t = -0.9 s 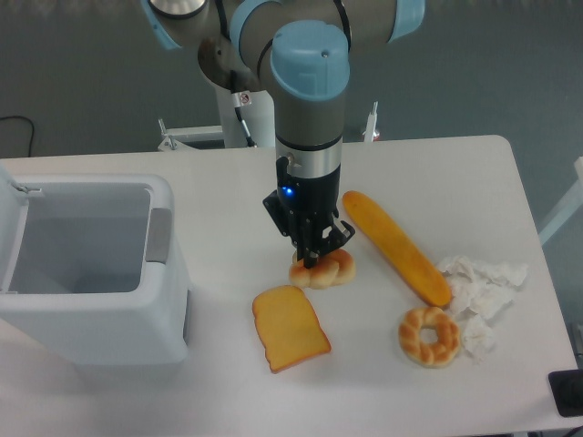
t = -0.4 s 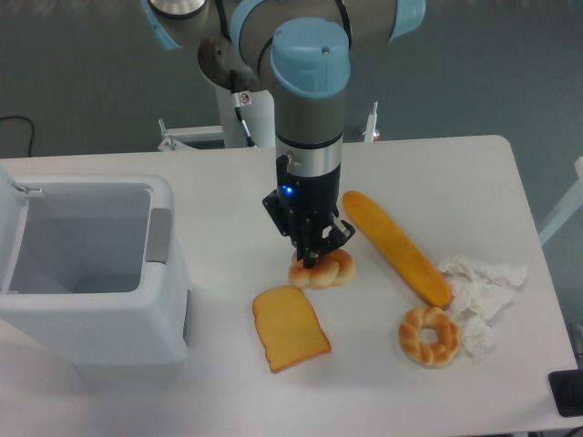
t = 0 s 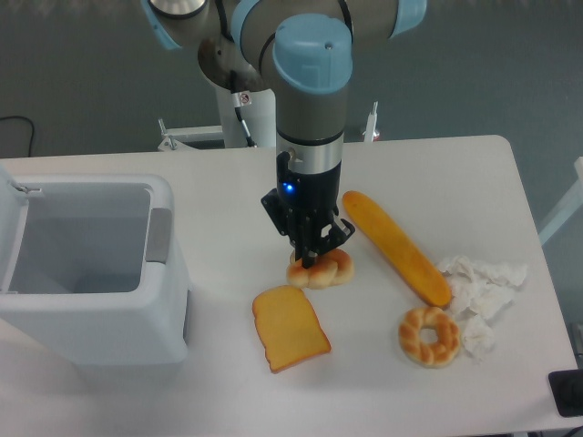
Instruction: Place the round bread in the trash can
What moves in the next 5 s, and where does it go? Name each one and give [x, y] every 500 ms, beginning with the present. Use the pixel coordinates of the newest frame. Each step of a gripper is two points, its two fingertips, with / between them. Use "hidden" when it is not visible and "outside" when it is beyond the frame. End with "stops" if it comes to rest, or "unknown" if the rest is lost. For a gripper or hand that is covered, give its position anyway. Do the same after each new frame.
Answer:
round knotted bread roll: [321, 269] [319, 267] [293, 256] [229, 246] [164, 236] [99, 227] [95, 252] [91, 277] [133, 281] [130, 284] [129, 285]
gripper: [308, 262]/[304, 260] [307, 261]/[302, 259] [278, 250]/[273, 248] [229, 229]/[223, 227] [143, 222]/[137, 219] [87, 218]/[82, 214] [67, 219]/[58, 212] [70, 225]/[48, 210] [77, 230]/[43, 207] [108, 235]/[62, 203] [148, 256]/[86, 210]

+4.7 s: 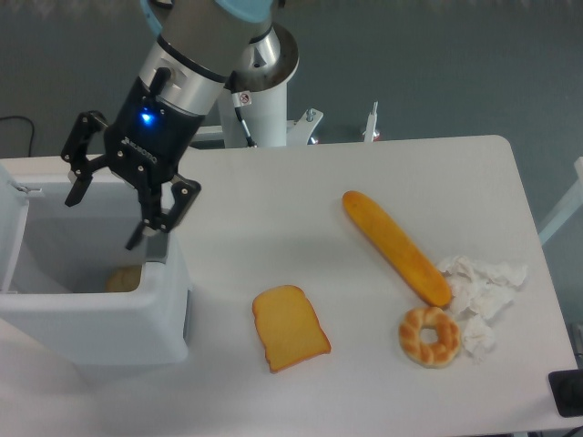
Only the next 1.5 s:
gripper: [130, 242]/[74, 202] [172, 258]/[111, 213] [226, 255]/[163, 217] [273, 250]/[213, 222]

